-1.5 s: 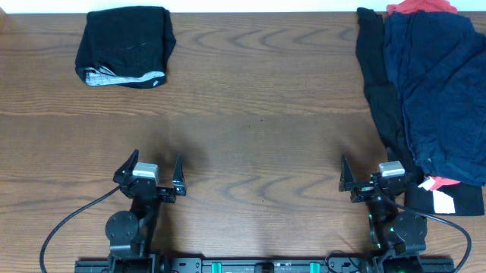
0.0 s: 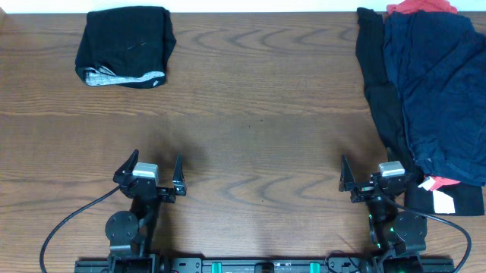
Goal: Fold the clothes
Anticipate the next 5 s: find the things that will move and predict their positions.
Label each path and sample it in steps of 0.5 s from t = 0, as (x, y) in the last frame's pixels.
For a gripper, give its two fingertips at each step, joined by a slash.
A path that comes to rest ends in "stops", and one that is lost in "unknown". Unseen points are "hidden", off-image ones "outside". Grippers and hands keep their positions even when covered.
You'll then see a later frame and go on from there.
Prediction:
robot's left gripper: (139, 152)/(179, 156) (139, 152)/(179, 156) (139, 152)/(179, 156) (139, 152)/(179, 156) (139, 152)/(179, 156) (139, 152)/(179, 156) (139, 152)/(179, 156) (138, 149)/(178, 153) (131, 138)/(172, 142) (131, 109)/(173, 109) (142, 103)/(180, 99)
robot's right gripper: (344, 155)/(385, 149) (344, 155)/(385, 149) (344, 155)/(385, 149) (344, 155)/(385, 149) (344, 155)/(385, 149) (344, 155)/(385, 149) (345, 155)/(386, 149) (346, 152)/(389, 145) (357, 139)/(406, 129) (353, 95)/(401, 86) (338, 81)/(380, 74)

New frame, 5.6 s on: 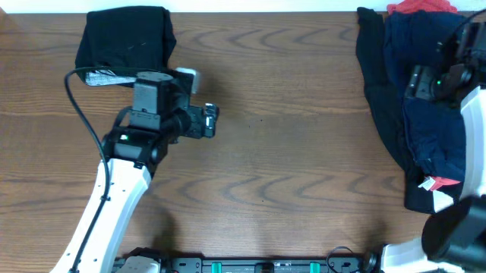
navy blue shorts: (442, 94) (441, 93) (440, 92) (409, 94) (336, 100) (310, 87) (309, 87) (309, 87) (308, 86) (307, 86) (287, 90)
robot's left gripper: (183, 105)/(217, 111) (187, 105)/(221, 112) (187, 101)/(222, 108) (178, 94)/(216, 102) (162, 105)/(201, 111) (163, 108)/(202, 114) (212, 125)/(243, 138) (242, 136)/(270, 141) (256, 138)/(271, 138) (247, 108)/(248, 108) (220, 66)/(221, 66)
robot's right gripper: (411, 86)/(445, 95) (419, 110)/(439, 117) (417, 109)/(417, 109) (363, 57)/(363, 57) (298, 64)/(298, 64) (239, 69)/(255, 63) (318, 18)/(351, 17) (350, 32)/(380, 38) (351, 35)/(379, 40) (351, 42)/(377, 47) (342, 57)/(367, 63)

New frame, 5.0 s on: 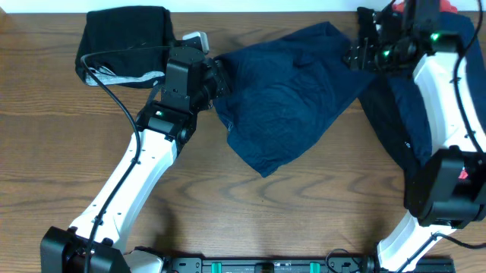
navy blue shorts: (287, 90) (268, 88) (251, 88) (251, 88) (251, 88) (251, 87) (250, 86) (234, 77) (225, 78) stops
robot's left gripper: (220, 66)/(221, 66) (205, 48)/(205, 48) (167, 53)/(167, 53) (171, 62)/(172, 61) (172, 65)/(173, 64) (172, 65)/(173, 64) (170, 49)/(171, 49) (127, 38)/(156, 14) (119, 62)/(152, 41) (153, 115)/(189, 103) (188, 141)/(217, 139)
robot's right gripper: (342, 57)/(367, 63) (318, 75)/(340, 79) (309, 77)/(330, 80) (309, 45)/(333, 47) (314, 50)/(337, 54) (302, 41)/(313, 42) (304, 21)/(304, 21) outside (286, 21)/(313, 20) (298, 47)/(328, 40) (311, 52)/(343, 42)

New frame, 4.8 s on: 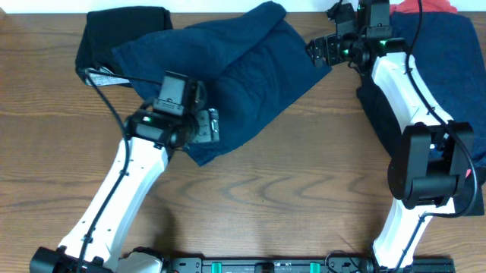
navy blue shorts: (223, 79) (223, 79) (223, 79) (223, 79) (223, 79) (223, 79) (227, 79) (239, 86) (248, 117) (250, 136) (251, 154)
robot's left gripper: (183, 129)/(214, 126) (189, 154)/(215, 152) (196, 162)/(219, 162) (204, 159)/(205, 159) (204, 159)/(205, 159) (204, 158)/(205, 158) (201, 161)/(202, 160) (189, 149)/(190, 149) (182, 177)/(183, 177) (176, 191)/(177, 191) (160, 201)/(194, 195)
robot's right gripper: (308, 48)/(339, 39) (314, 53)/(346, 42) (315, 52)/(345, 42) (315, 53)/(340, 45) (312, 67)/(336, 60) (310, 75)/(329, 70) (323, 82)/(323, 82) (369, 89)/(369, 89) (368, 115)/(368, 115) (355, 140)/(369, 140) (344, 129)/(359, 128)

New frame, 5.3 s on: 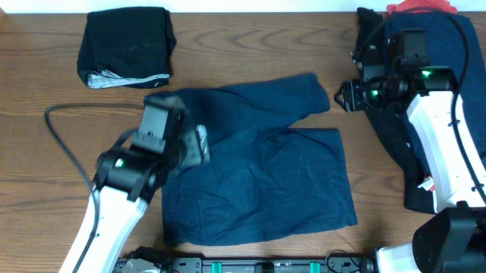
navy blue shorts: (252, 165) (252, 165) (252, 165) (252, 165) (253, 163) (262, 152) (273, 141) (273, 144) (271, 144) (270, 145) (269, 150)
robot's left gripper: (171, 142)/(205, 136) (165, 125)/(192, 119) (171, 109)/(182, 106) (166, 113)/(176, 110) (165, 113)/(176, 111) (166, 115)/(175, 112) (166, 115)/(175, 112) (166, 113)/(174, 110) (178, 107)/(188, 105) stops
robot's right gripper: (334, 95)/(351, 92) (313, 71)/(334, 65) (311, 75)/(324, 72) (309, 84)/(325, 81) (311, 80)/(311, 80) (320, 29)/(320, 29) (302, 19)/(332, 12) (330, 65)/(360, 71) (326, 86)/(342, 92) (303, 70)/(303, 70) (250, 110)/(259, 106)

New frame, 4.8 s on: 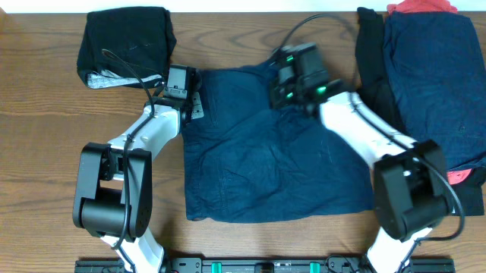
navy blue shorts: (269, 150) (269, 150) (269, 149) (273, 147) (277, 145) (281, 143) (283, 143) (285, 144) (285, 144) (279, 130) (273, 108)
robot's left gripper: (178, 107)/(187, 105) (178, 107)/(187, 105) (178, 107)/(187, 105) (178, 108)/(187, 106) (178, 108)/(187, 106) (178, 108)/(187, 106) (178, 108)/(187, 106) (180, 106)/(189, 104) (176, 90)/(190, 89) stops
robot's right gripper: (267, 93)/(267, 93) (257, 100)/(277, 90) (274, 82)/(294, 69) (272, 104)/(279, 98) (290, 78)/(290, 78) (337, 84)/(342, 84) (358, 85)/(373, 89) (319, 70)/(337, 71) (278, 99)/(293, 96) (257, 92)/(275, 85) (245, 75)/(274, 65)

